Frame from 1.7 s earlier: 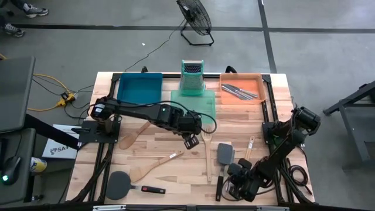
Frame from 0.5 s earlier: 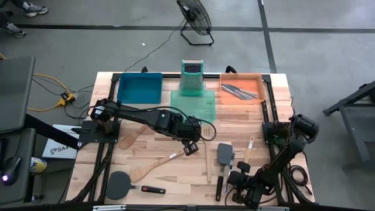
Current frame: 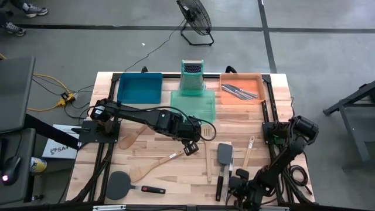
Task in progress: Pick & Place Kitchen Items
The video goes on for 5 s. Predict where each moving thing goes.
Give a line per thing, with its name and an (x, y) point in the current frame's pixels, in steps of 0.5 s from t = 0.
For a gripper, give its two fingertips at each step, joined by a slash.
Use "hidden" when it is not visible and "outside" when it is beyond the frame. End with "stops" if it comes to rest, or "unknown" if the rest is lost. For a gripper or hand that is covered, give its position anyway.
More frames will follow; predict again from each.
silver table knife: (229, 181) (229, 183) (230, 184) (230, 185) (230, 187) (232, 190) (235, 192) stops
robot's left gripper: (191, 136)/(191, 136) (191, 136)/(191, 136) (191, 136)/(191, 136) (191, 136)/(191, 136) (191, 136)/(191, 136) (191, 136)/(191, 136) (191, 136)/(191, 136) (191, 137)/(191, 137) (187, 145)/(187, 145) (181, 150)/(181, 150) (179, 154)/(179, 154)
robot's right gripper: (229, 193)/(229, 193) (233, 201)/(233, 201) (229, 190)/(229, 190) (229, 189)/(229, 189) (229, 192)/(229, 192) (232, 199)/(232, 199) (235, 201)/(235, 201) outside outside outside outside

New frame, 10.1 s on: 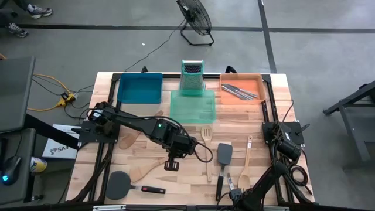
silver table knife: (234, 191) (234, 188) (235, 184) (236, 176) (237, 149) (224, 110) (233, 97) (238, 90) stops
robot's left gripper: (181, 154)/(181, 154) (181, 154)/(181, 154) (181, 154)/(181, 154) (183, 148)/(183, 148) (192, 128)/(192, 128) (185, 112)/(185, 112) (171, 102)/(171, 102) stops
robot's right gripper: outside outside outside (242, 196)/(244, 194) (247, 161)/(249, 159) (235, 123)/(238, 120) (247, 100)/(249, 98) (263, 93)/(264, 91) (257, 90)/(258, 88) (255, 93)/(255, 89) (257, 99)/(260, 94)

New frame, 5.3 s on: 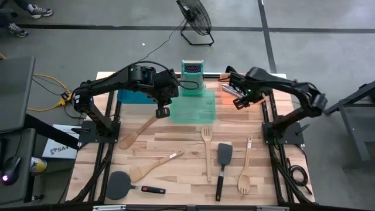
grey rectangular spatula with black handle: (222, 169) (222, 169) (222, 169) (222, 169) (222, 169) (222, 169) (223, 168) (227, 158) (237, 119) (241, 89) (231, 84)
robot's left gripper: (171, 102)/(171, 102) (173, 102)/(173, 102) (165, 117)/(165, 117) (164, 122)/(164, 122) (164, 123)/(164, 123) (163, 123)/(163, 123) (164, 125)/(164, 125) (169, 125)/(169, 125) (191, 126)/(191, 127) (213, 109)/(213, 118) (219, 105)/(220, 114)
robot's right gripper: (250, 106)/(255, 103) (243, 122)/(249, 119) (235, 151)/(241, 149) (227, 174)/(233, 173) (221, 170)/(226, 169) (218, 168)/(223, 167) (220, 169)/(220, 169) (221, 159)/(221, 159) (233, 118)/(233, 118) (234, 92)/(234, 92) (224, 89)/(224, 89)

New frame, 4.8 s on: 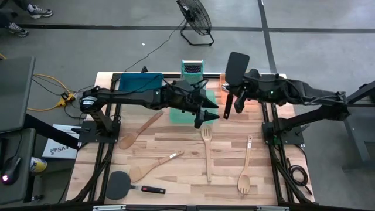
grey rectangular spatula with black handle: (233, 83) (228, 86) (222, 84) (221, 84) (223, 85) (207, 81) (186, 76) (170, 76) (157, 79) (144, 82) (144, 82)
robot's left gripper: (218, 107)/(219, 117) (219, 104)/(221, 113) (220, 106)/(222, 115) (220, 110)/(221, 112) (219, 111)/(220, 113) (216, 103)/(217, 105) (180, 87)/(181, 89) (144, 78)/(146, 80) (132, 79)/(134, 81) (128, 91)/(129, 92) (127, 90)/(129, 92)
robot's right gripper: (227, 88)/(227, 88) (221, 92)/(221, 92) (214, 91)/(214, 91) (214, 89)/(214, 89) (216, 90)/(217, 89) (222, 101)/(224, 92) (226, 100)/(229, 91) (226, 92)/(231, 84) (227, 87)/(233, 80) stops

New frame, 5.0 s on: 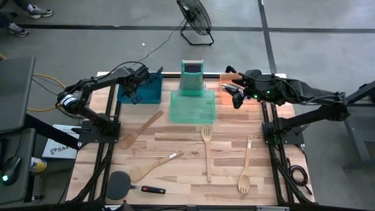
grey rectangular spatula with black handle: (144, 82) (144, 84) (144, 86) (144, 90) stops
robot's left gripper: (127, 90)/(129, 92) (126, 92)/(127, 94) (125, 92)/(127, 94) (125, 91)/(127, 95) (123, 90)/(126, 95) (126, 89)/(130, 93) (132, 104)/(135, 109) (133, 124)/(135, 130) (138, 145)/(139, 152) (141, 159)/(141, 166) (142, 170)/(140, 183)

